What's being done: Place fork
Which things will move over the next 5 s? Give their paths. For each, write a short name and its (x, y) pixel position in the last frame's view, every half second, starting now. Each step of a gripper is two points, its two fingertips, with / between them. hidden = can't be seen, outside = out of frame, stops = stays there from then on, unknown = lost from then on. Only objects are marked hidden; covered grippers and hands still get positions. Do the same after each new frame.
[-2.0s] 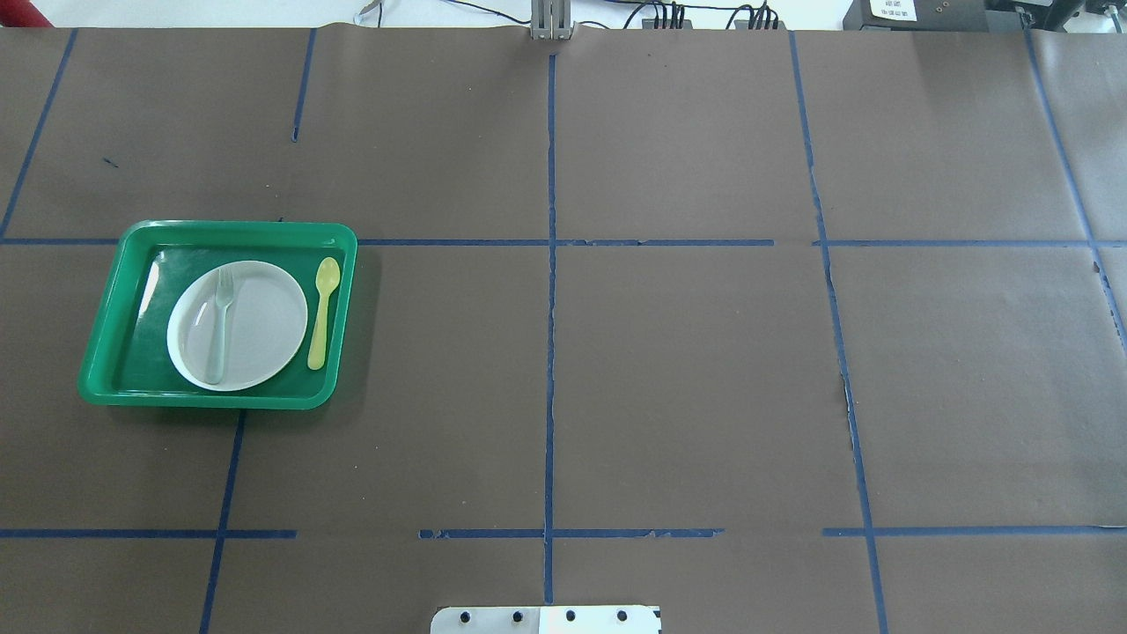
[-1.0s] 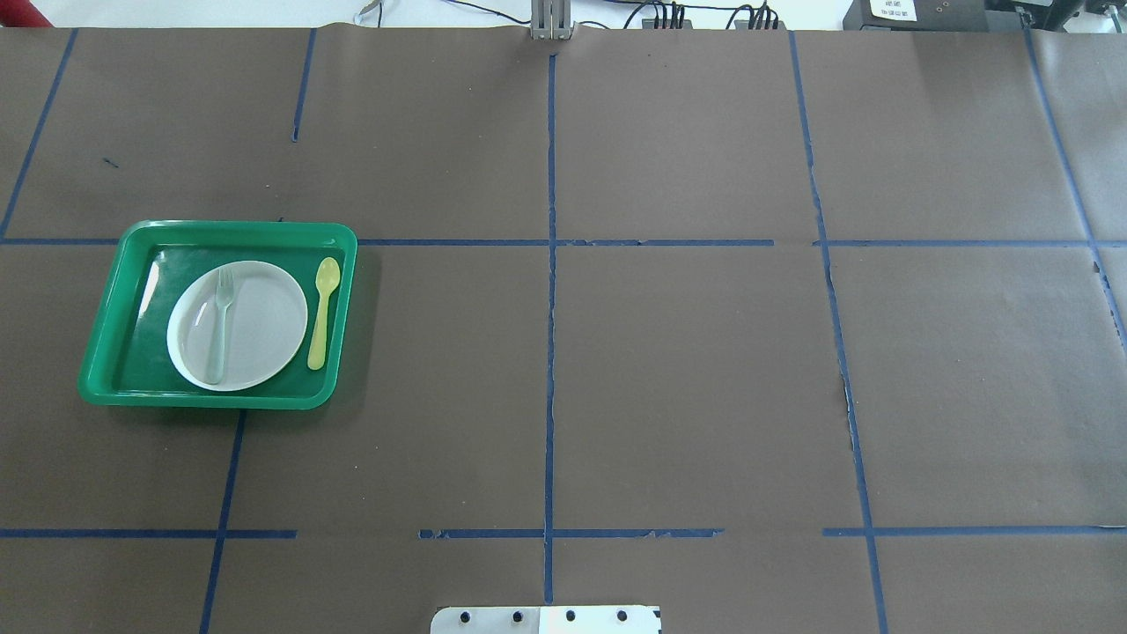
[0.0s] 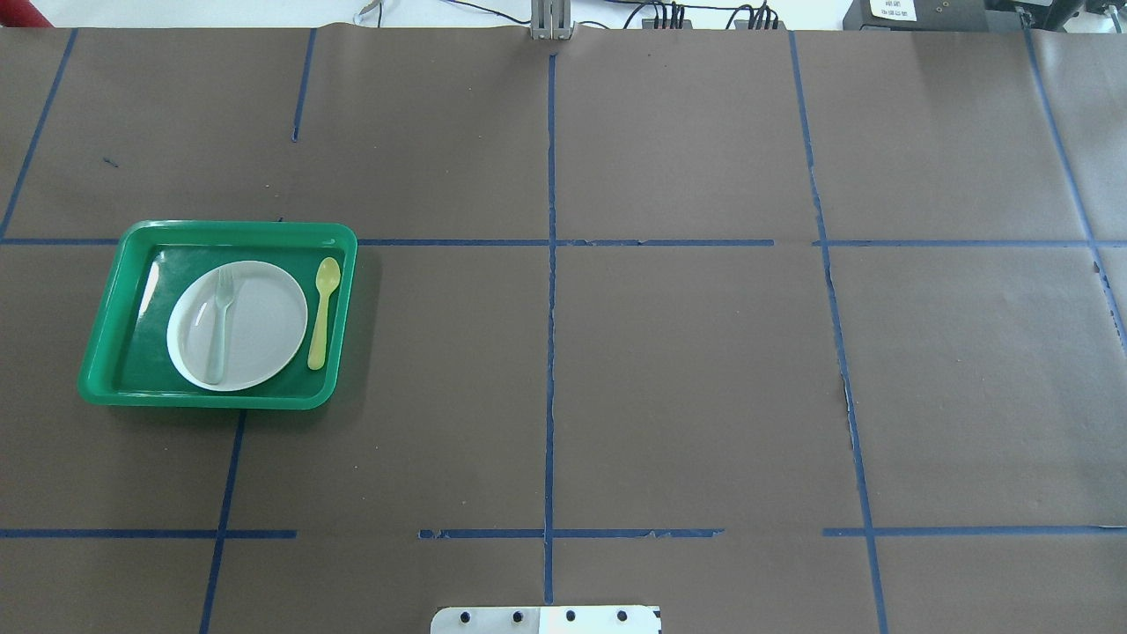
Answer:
pale green plastic fork: (220, 326) (220, 326) (220, 326) (220, 326) (220, 326) (220, 326) (201, 323) (172, 318) (142, 314) stops
robot's left gripper: outside (35, 286)/(108, 288) (149, 302)/(218, 301) (171, 314)/(230, 314) (192, 321)/(240, 323) (204, 325)/(234, 326) (216, 326)/(226, 326) (201, 319)/(211, 319) (136, 315)/(147, 316) (131, 319)/(141, 320) (142, 313)/(153, 314)

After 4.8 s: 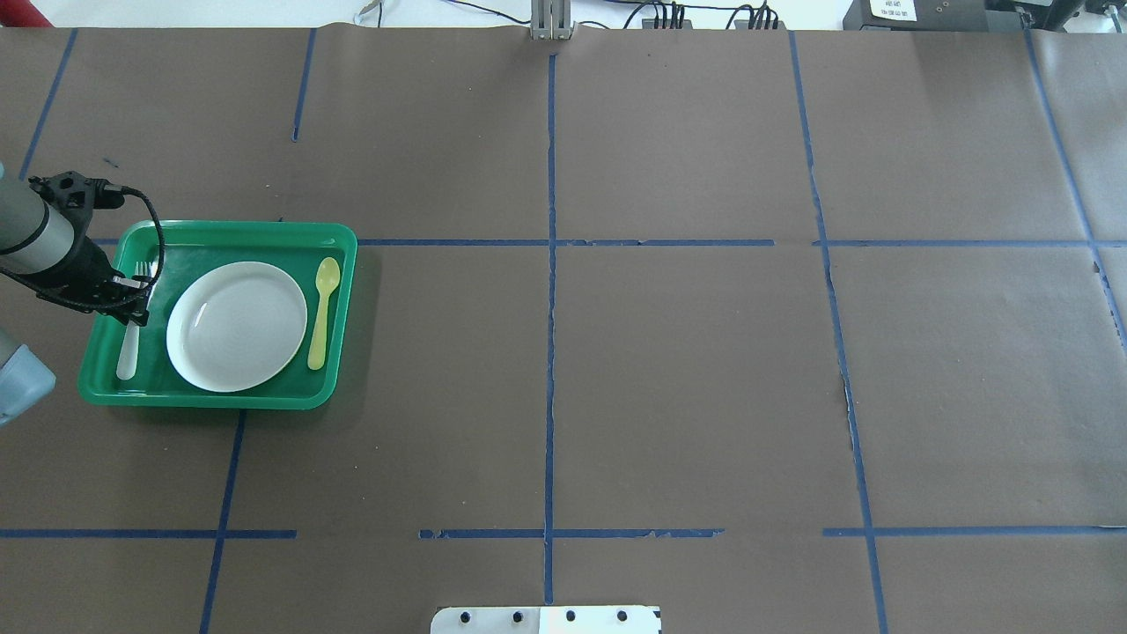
robot's left gripper: (135, 318)/(145, 318) (143, 313)/(154, 313) (140, 314)/(153, 315) (119, 301)/(161, 301) (15, 243)/(75, 247) outside outside outside outside outside outside

